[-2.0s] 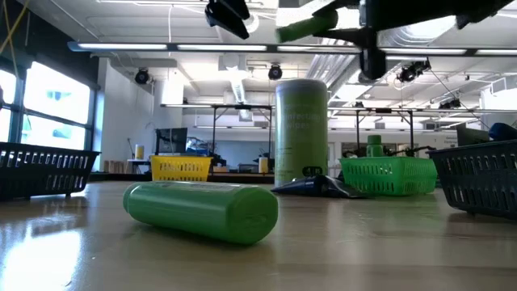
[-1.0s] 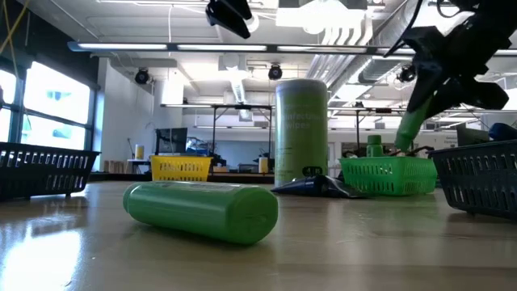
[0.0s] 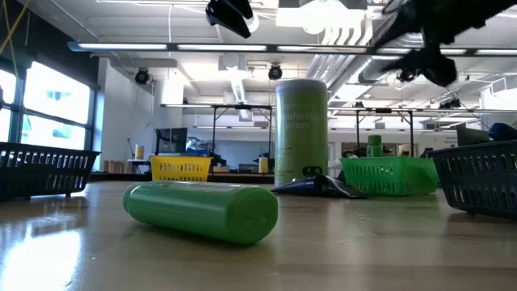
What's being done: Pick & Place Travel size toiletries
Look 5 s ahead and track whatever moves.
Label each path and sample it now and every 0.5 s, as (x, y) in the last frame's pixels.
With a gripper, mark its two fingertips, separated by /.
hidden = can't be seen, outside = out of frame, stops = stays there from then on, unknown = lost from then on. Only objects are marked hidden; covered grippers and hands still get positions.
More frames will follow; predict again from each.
robot's left gripper: (246, 36)/(248, 18) (243, 39)/(250, 21) (239, 21)/(240, 14) outside outside outside outside outside outside stops
robot's right gripper: (371, 54)/(379, 73) outside outside outside outside outside (300, 67)/(301, 67) (296, 95)/(296, 95) (274, 107)/(274, 107) (248, 110)/(248, 110) (251, 115)/(262, 120)

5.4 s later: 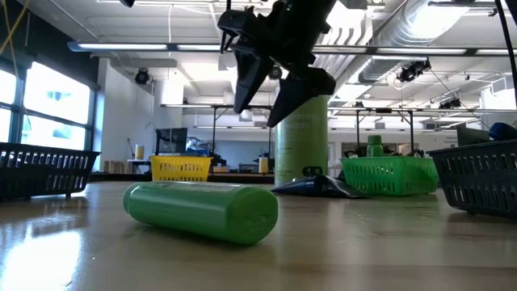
dark navy tube: (302, 186) (302, 186) (302, 186) (294, 186) (287, 186) (282, 185) (277, 185) (274, 185) (274, 185) (269, 185) (261, 185)
robot's right gripper: (241, 110)/(270, 123) (265, 147)/(298, 151) (290, 173)/(319, 169) (290, 183)/(318, 179) (272, 180)/(304, 181) (270, 179)/(298, 182) (273, 181)/(296, 183) (265, 191)/(288, 194) (269, 192)/(286, 194) (269, 196)/(285, 197) (271, 198)/(284, 198)

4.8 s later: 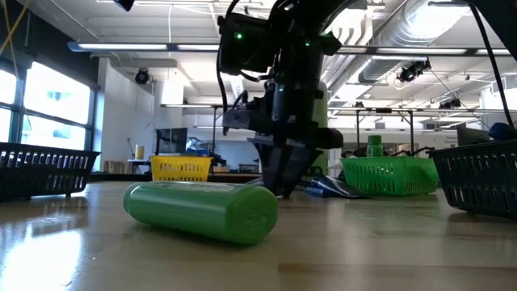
dark navy tube: (263, 185) (258, 185) (248, 184) (246, 184) (246, 184) (243, 184) (238, 184) (233, 183) (228, 179) (219, 168) (210, 158)
robot's right gripper: (271, 197)/(284, 198) (271, 197)/(282, 197) (249, 140)/(261, 147) (231, 98)/(234, 102) (224, 96)/(245, 112) (218, 146)/(248, 158) (214, 184)/(244, 191) (207, 179)/(235, 184) (208, 191)/(233, 193) (215, 192)/(228, 193) (215, 162)/(226, 165)

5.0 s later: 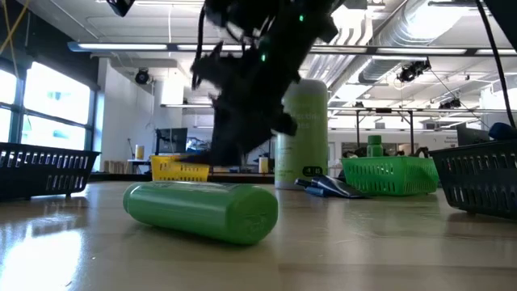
dark navy tube: (210, 158) (214, 56) (226, 33) (221, 23) (216, 15) (216, 15) (217, 14) (217, 14) (217, 14) (185, 27) (104, 55)
robot's left gripper: outside outside (171, 2)/outside (172, 20)/outside (184, 20)/outside (202, 27)/outside (205, 17)/outside (208, 9)/(209, 5) (208, 7)/(208, 7) (207, 4)/(207, 4) (159, 7)/(159, 7)
robot's right gripper: (215, 162)/(226, 165) (222, 60)/(232, 68) (230, 35)/(239, 42) (230, 34)/(238, 40) (221, 18)/(230, 26) (221, 18)/(229, 26) (221, 18)/(230, 26) (221, 19)/(230, 26) (221, 18)/(230, 26) (217, 7)/(236, 29) outside

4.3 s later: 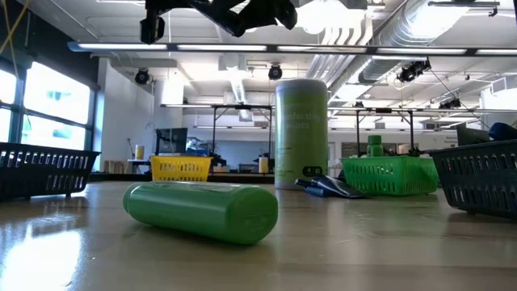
dark navy tube: (217, 15) (136, 44) (55, 72) (6, 89) hidden hidden hidden hidden hidden hidden hidden
robot's left gripper: (208, 6)/(208, 6) outside (109, 41)/(109, 41) (35, 58)/(35, 58) (20, 73)/(20, 73) (11, 92)/(10, 90) (18, 87)/(17, 81) (117, 35)/(117, 34) outside outside (183, 8)/(183, 7)
robot's right gripper: (215, 12)/(230, 28) outside/(257, 1) outside/(264, 1) outside/(265, 6) outside/(265, 9) outside/(266, 11) outside/(266, 11) outside/(264, 10) outside/(262, 9) outside/(261, 9) (254, 11)/(265, 26)

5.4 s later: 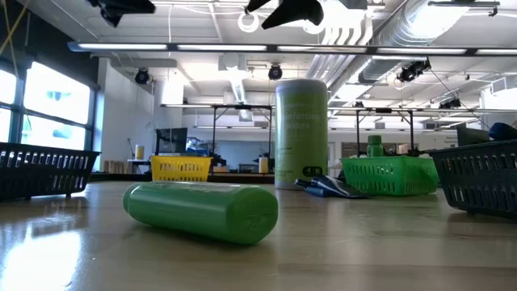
robot's left gripper: (157, 10)/(157, 10) (105, 1)/(105, 0) (99, 6)/(99, 5) (97, 9)/(96, 8) (94, 7)/(93, 6) (94, 6)/(93, 5) (94, 6)/(93, 5) (95, 7)/(94, 6) stops
robot's right gripper: (253, 10)/(265, 26) outside/(256, 16) outside outside (296, 93)/(296, 93) (316, 148)/(316, 148) (363, 141)/(363, 141) (379, 170)/(379, 170) (393, 178)/(393, 178) (378, 152)/(378, 152) (340, 143)/(340, 143)

